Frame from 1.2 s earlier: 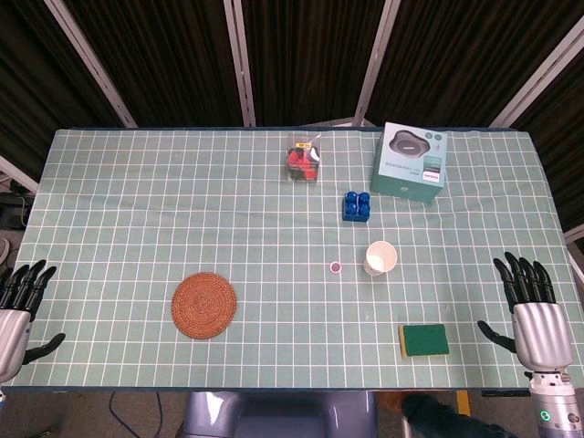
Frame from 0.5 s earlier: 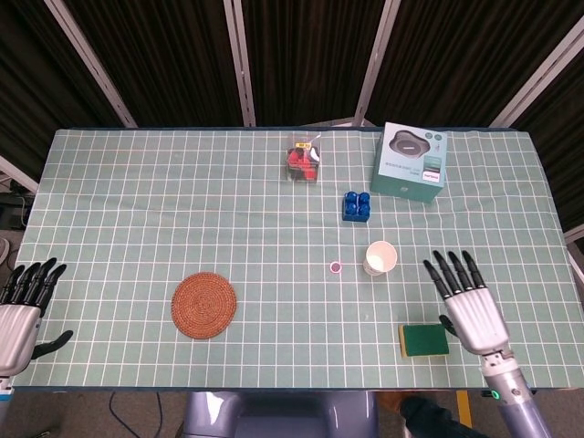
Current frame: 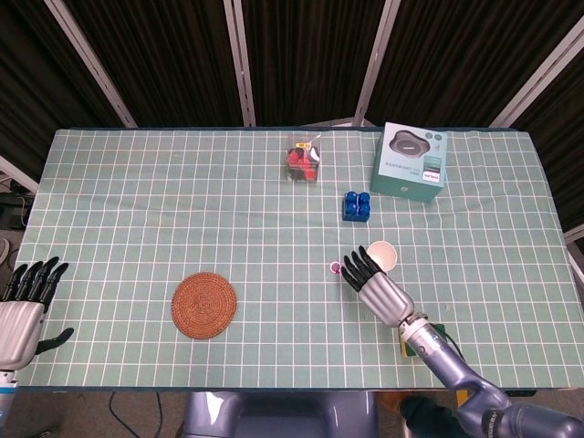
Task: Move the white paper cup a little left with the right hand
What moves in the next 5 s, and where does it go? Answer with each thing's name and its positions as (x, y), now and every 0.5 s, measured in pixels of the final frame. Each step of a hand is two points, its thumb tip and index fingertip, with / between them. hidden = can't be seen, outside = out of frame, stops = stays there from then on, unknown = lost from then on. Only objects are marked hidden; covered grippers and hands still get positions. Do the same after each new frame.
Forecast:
white paper cup: (380, 258) (387, 255) (392, 253) (387, 255) (381, 265) (381, 270) (381, 266) stops
left robot hand: (72, 329)/(68, 264) (72, 328)/(67, 262) (73, 329)/(68, 263) (75, 331)/(70, 266) (78, 334)/(74, 268) (80, 336)/(77, 269) stops
right robot hand: (370, 287)/(342, 267) (385, 275)/(356, 251) (391, 272)/(364, 247) (389, 275)/(368, 243) (384, 281)/(370, 245) (384, 289)/(370, 250) (381, 295)/(360, 250) (375, 290)/(347, 255) (375, 285)/(348, 256) (377, 281)/(355, 256) (376, 281)/(354, 255)

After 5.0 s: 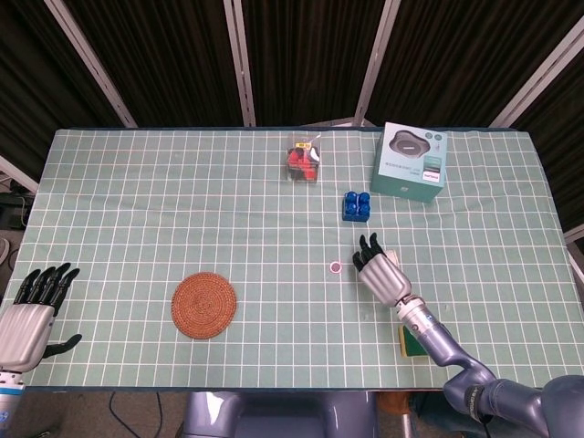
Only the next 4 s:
white paper cup: (381, 264) hidden (345, 249) (333, 250) (331, 254) (336, 255) (339, 262) (343, 260) (343, 260)
right robot hand: (376, 281)/(354, 255) (369, 278)/(349, 251) (346, 263)/(334, 230) (330, 262)/(324, 228) (329, 267)/(322, 231) (334, 273)/(326, 230) (339, 287)/(328, 240) (356, 285)/(349, 234) (425, 290)/(426, 231)

